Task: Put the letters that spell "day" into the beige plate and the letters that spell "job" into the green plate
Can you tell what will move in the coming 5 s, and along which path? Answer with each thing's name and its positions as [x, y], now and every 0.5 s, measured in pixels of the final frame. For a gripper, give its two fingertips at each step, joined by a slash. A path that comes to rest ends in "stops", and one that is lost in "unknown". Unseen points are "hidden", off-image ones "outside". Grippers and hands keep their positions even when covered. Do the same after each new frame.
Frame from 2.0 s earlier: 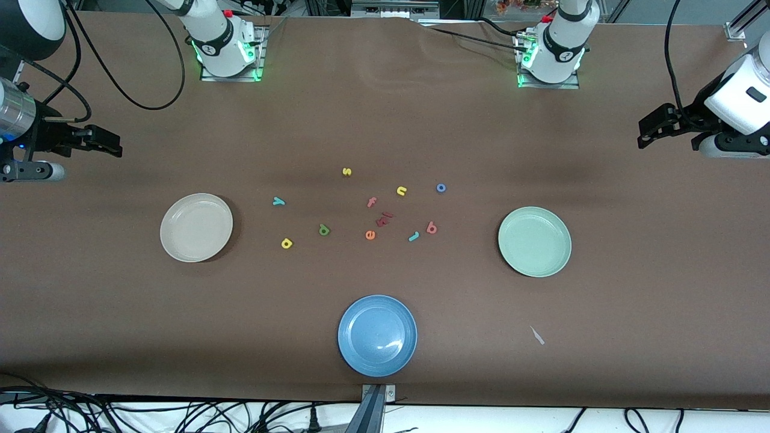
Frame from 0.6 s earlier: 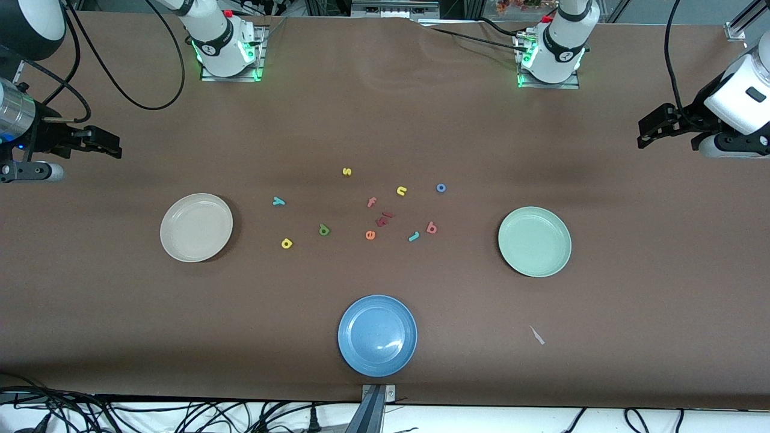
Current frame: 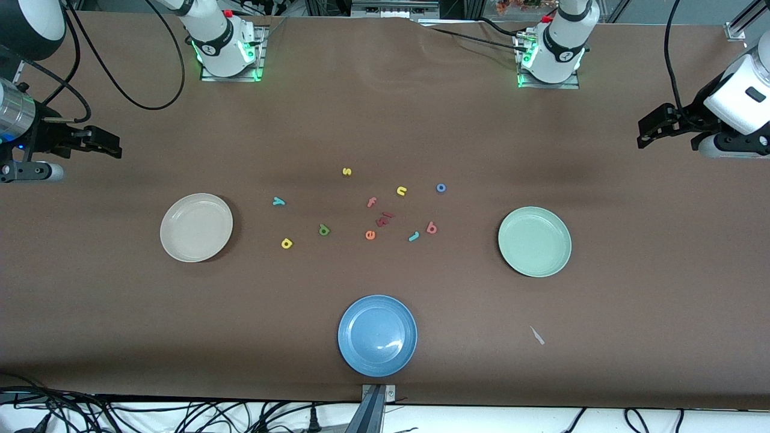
robot's left gripper: [641, 143]/[690, 145] [640, 143]/[689, 145] [640, 143]/[689, 144] [639, 141]/[688, 143] [639, 141]/[687, 143] [638, 141]/[687, 142] [637, 140]/[686, 142] [635, 141]/[683, 143] [635, 145]/[684, 147] [636, 148]/[685, 151] [624, 152]/[672, 155]
robot's right gripper: [72, 154]/[119, 154] [72, 154]/[119, 154] [72, 154]/[119, 154] [73, 154]/[119, 154] [73, 154]/[119, 154] [74, 154]/[120, 154] [77, 155]/[123, 154] [80, 155]/[127, 154] [80, 155]/[127, 154] [80, 155]/[127, 154] [105, 162]/[151, 158]

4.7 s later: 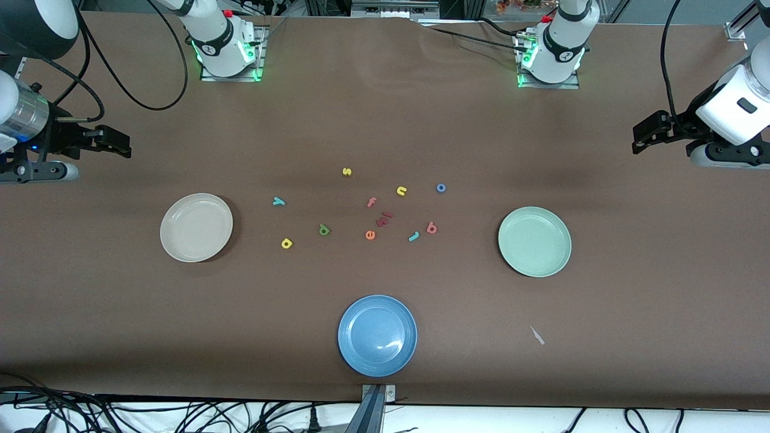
robot's left gripper: [635, 149]/[684, 151] [589, 160]/[635, 166] [501, 192]/[537, 204] [437, 207]/[467, 221] [431, 220]/[449, 228] [426, 227]/[443, 235] [430, 230]/[438, 234] [455, 234]/[464, 238] [526, 242]/[536, 247] [520, 234]/[535, 242] [502, 220]/[533, 236]
robot's right gripper: [82, 155]/[128, 154] [125, 165]/[169, 161] [165, 188]/[206, 188] [240, 209]/[275, 214] [256, 225]/[288, 230] [264, 232]/[294, 238] [266, 235]/[295, 242] [272, 238]/[301, 244] [274, 241]/[299, 244] [281, 242]/[293, 244] [282, 243]/[292, 244]

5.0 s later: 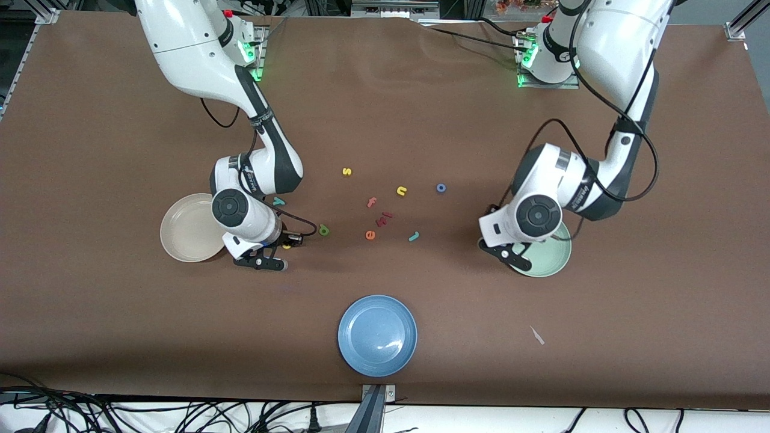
yellow letter d: [286, 243] [284, 244] [241, 233] [203, 224] [203, 224] [203, 224] hidden [203, 224] stops
robot's left gripper: [500, 218]/[530, 233] [458, 195]/[491, 197] [426, 189]/[455, 183] [424, 183]/[450, 176] [434, 187]/[448, 183] [436, 187]/[444, 184] [440, 188]/[449, 185] [485, 204]/[495, 203] [518, 217]/[528, 217] [541, 230]/[551, 231] [527, 229]/[556, 232]
robot's right gripper: [282, 243]/[292, 244] [279, 243]/[289, 244] [232, 237]/[243, 236] [190, 221]/[201, 219] [185, 220]/[208, 215] [210, 217]/[240, 203] [239, 222]/[265, 200] [260, 219]/[276, 193] [265, 222]/[271, 192] [281, 222]/[284, 194] [279, 219]/[281, 191]

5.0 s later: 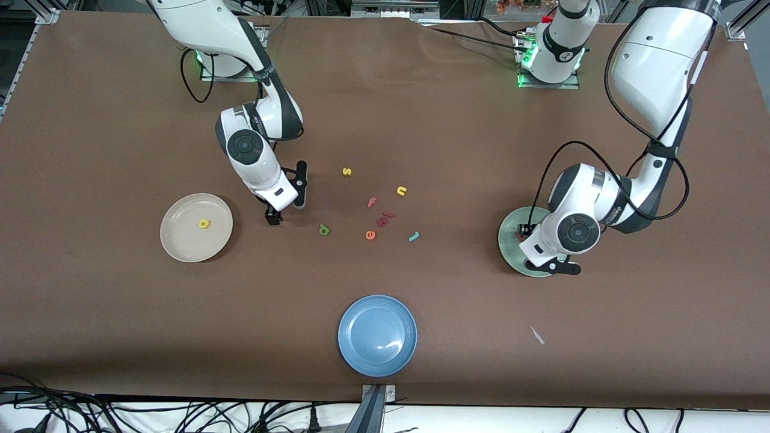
teal letter j: [414, 236] hidden hidden hidden hidden hidden hidden hidden hidden [513, 248] [513, 248]
robot's left gripper: [529, 229]/[556, 232] [489, 228]/[522, 235] [431, 227]/[462, 240] [409, 224]/[436, 239] [411, 228]/[428, 237] [415, 233]/[422, 237] [442, 244]/[446, 247] [521, 242]/[525, 245] [520, 244]/[526, 248] [522, 239]/[550, 255] [570, 217]/[612, 235]
robot's right gripper: [279, 220]/[282, 191] [277, 216]/[280, 191] [278, 211]/[279, 199] [278, 208]/[279, 203] [276, 207]/[277, 203] [236, 214]/[238, 209] [201, 219]/[205, 213] [189, 230]/[212, 210] [227, 224]/[259, 213] [278, 222]/[309, 221] [299, 228]/[331, 227]

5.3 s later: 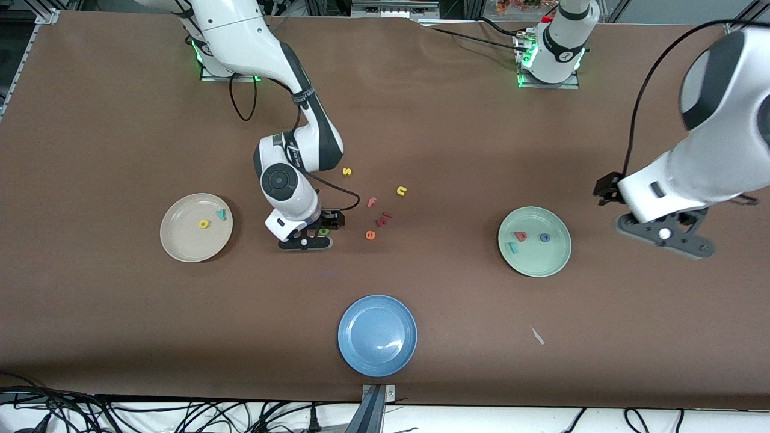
green letter a: [324, 230] hidden hidden hidden hidden hidden hidden hidden hidden hidden [214, 235]
robot's left gripper: [605, 199]/[654, 215] [645, 159]/[695, 162] [622, 142]/[672, 146] stops
robot's right gripper: [305, 228]/[335, 227] [308, 231]/[336, 230] [313, 231]/[333, 230] [319, 232]/[330, 231] [309, 232]/[319, 232] [254, 228]/[264, 229] [203, 226]/[214, 227] [197, 230]/[225, 231] [212, 224]/[246, 222] [219, 220]/[253, 218] [192, 199]/[228, 192]

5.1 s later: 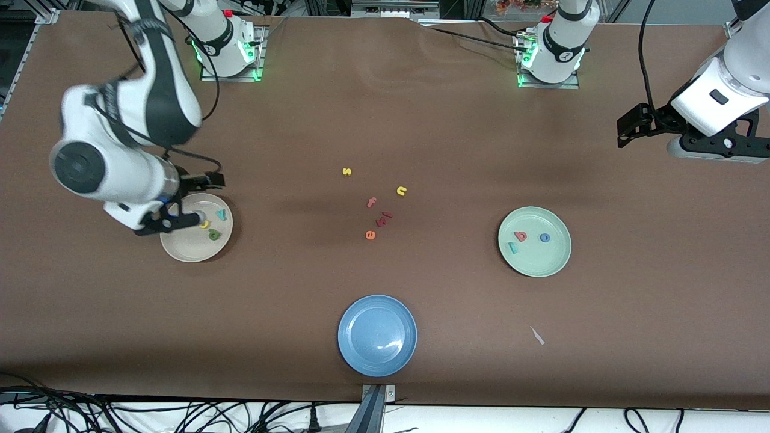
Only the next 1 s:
robot's right gripper: [179, 192]/[216, 185] [125, 150]/[168, 143] [88, 138]/[134, 134]

